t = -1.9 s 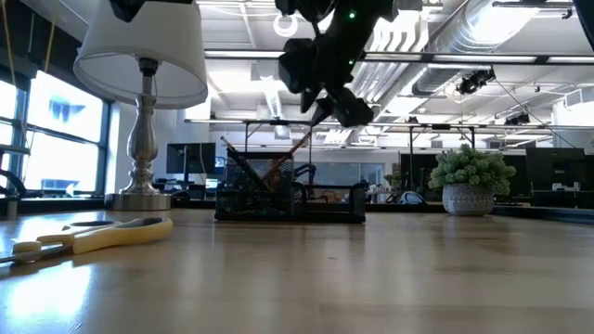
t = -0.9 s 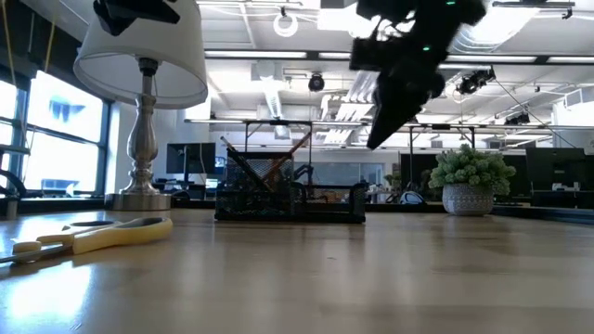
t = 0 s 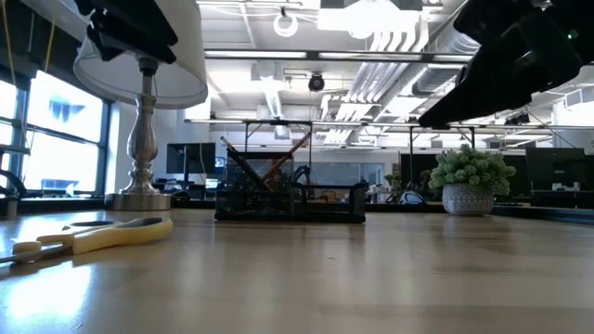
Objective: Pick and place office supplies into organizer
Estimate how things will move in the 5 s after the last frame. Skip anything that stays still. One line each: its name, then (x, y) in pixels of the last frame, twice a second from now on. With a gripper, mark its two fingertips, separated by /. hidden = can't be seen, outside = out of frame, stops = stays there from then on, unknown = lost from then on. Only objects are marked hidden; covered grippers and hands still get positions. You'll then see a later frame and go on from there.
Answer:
robot's left gripper: (176, 61)/(178, 46) (198, 60)/(202, 46) (246, 23)/(247, 0) outside outside (144, 58)/(134, 30) (146, 57)/(135, 28) (158, 51)/(150, 24) (158, 58)/(151, 33) (153, 58)/(143, 33) (71, 146)/(60, 138)
robot's right gripper: (418, 123)/(418, 124) (379, 126)/(379, 126) (379, 149)/(378, 150) (348, 93)/(348, 95) (344, 146)/(342, 149) (328, 157)/(327, 158) (331, 160)/(330, 161) (332, 162)/(331, 163) (338, 168)/(337, 170) stops

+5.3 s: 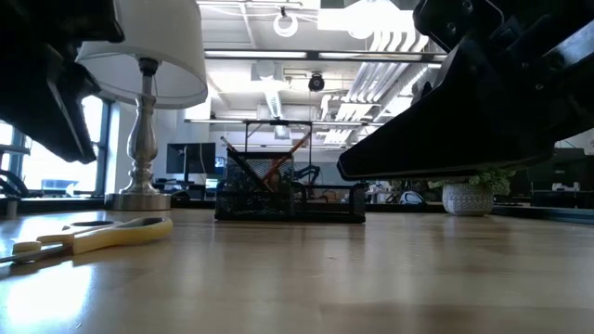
yellow-handled scissors: (82, 239) (82, 239) (82, 241) (82, 241) (80, 241) (78, 241) (76, 240) (81, 238) (93, 206) (110, 155) (148, 6)
robot's left gripper: (95, 163)/(84, 162) (99, 215)/(90, 221) (105, 217)/(98, 222) (112, 209)/(107, 212) (103, 232)/(100, 238) (108, 237)/(106, 242) (115, 235)/(113, 241) (119, 236)/(118, 237) (141, 219)/(140, 220) (166, 158)/(166, 158) (192, 31)/(192, 31)
robot's right gripper: (342, 170)/(341, 173) (344, 174)/(342, 176) (344, 174)/(342, 177) (344, 175)/(342, 178) (344, 176)/(343, 178) (345, 177)/(343, 179) (345, 177)/(343, 179) (344, 177)/(343, 179) (344, 177)/(343, 179) (332, 119)/(330, 126) outside/(301, 25)

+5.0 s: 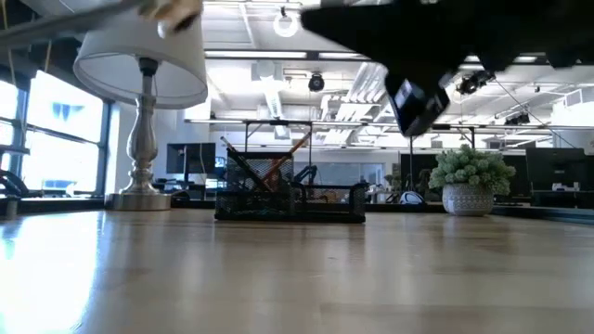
yellow-handled scissors: (148, 6) hidden hidden (170, 19) (204, 76) (215, 63) (232, 64) (246, 79) (270, 95) (289, 121) (291, 133)
robot's left gripper: (192, 31)/(192, 31) outside outside outside outside outside outside outside outside outside (281, 1)/(281, 1)
robot's right gripper: outside/(301, 25) outside/(166, 3) outside/(178, 18) outside/(181, 23) (184, 55)/(187, 58) (202, 37)/(203, 38) (220, 72)/(222, 73) (242, 95)/(243, 95) (262, 92)/(263, 92) (285, 125)/(286, 125) (286, 132)/(287, 133)

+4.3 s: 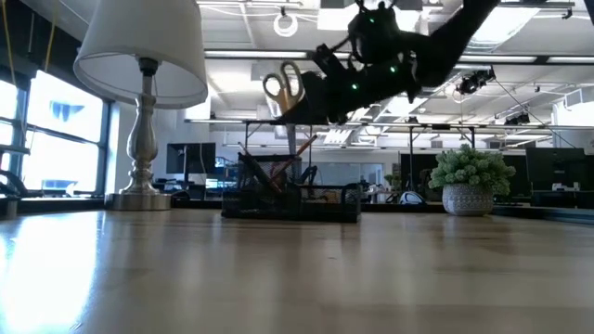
yellow-handled scissors: (289, 116) (290, 128) (292, 141) (293, 153) (284, 158) (275, 162) (268, 166) (268, 166) (268, 166) (267, 165) (263, 164)
robot's left gripper: outside outside (257, 39)/(257, 39) (253, 45)/(253, 45) (252, 47)/(252, 47) (251, 49)/(251, 49) (249, 54)/(249, 54) (248, 57)/(248, 57) stops
robot's right gripper: (279, 120)/(279, 120) (284, 126)/(285, 126) (286, 133)/(289, 135) (283, 110)/(286, 112) (279, 104)/(282, 106) (281, 104)/(287, 108) (329, 151)/(332, 154) (369, 166)/(375, 168) (365, 179)/(378, 183) (358, 192)/(372, 196) (362, 194)/(370, 196)

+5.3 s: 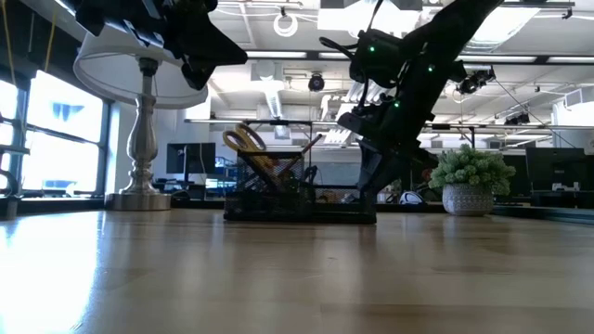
yellow-handled scissors: (260, 163) (257, 162) (251, 161) (246, 160) (241, 159) stops
black mesh desk organizer: (298, 192) (299, 192) (299, 191) (296, 191) (290, 191) (288, 191) stops
robot's right gripper: (364, 194)/(372, 197) (364, 195)/(371, 197) (363, 196)/(371, 198) (360, 193)/(368, 197) (359, 191)/(368, 195) (354, 181)/(369, 190) (366, 149)/(375, 154) (344, 154)/(343, 154) (330, 180)/(329, 177) (336, 197)/(335, 196) (338, 198)/(338, 198)

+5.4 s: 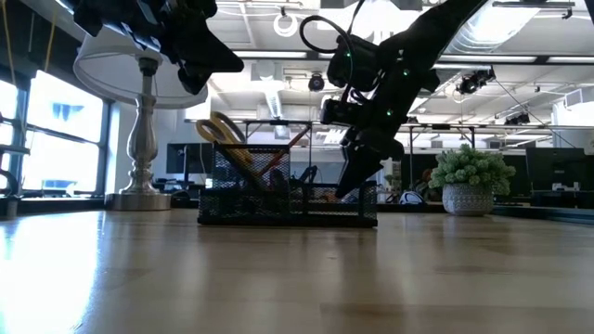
yellow-handled scissors: (239, 159) (245, 159) (250, 159) stops
robot's left gripper: (243, 67)/(243, 67) (243, 68)/(243, 68) (243, 68)/(243, 68) (242, 69)/(242, 69) (241, 71)/(241, 71) (243, 68)/(243, 68) (249, 55)/(249, 54) stops
robot's right gripper: (340, 199)/(340, 199) (343, 200)/(343, 200) (343, 200)/(343, 200) (342, 177)/(341, 177) (382, 139)/(379, 141) (538, 128)/(529, 134) outside outside outside outside outside

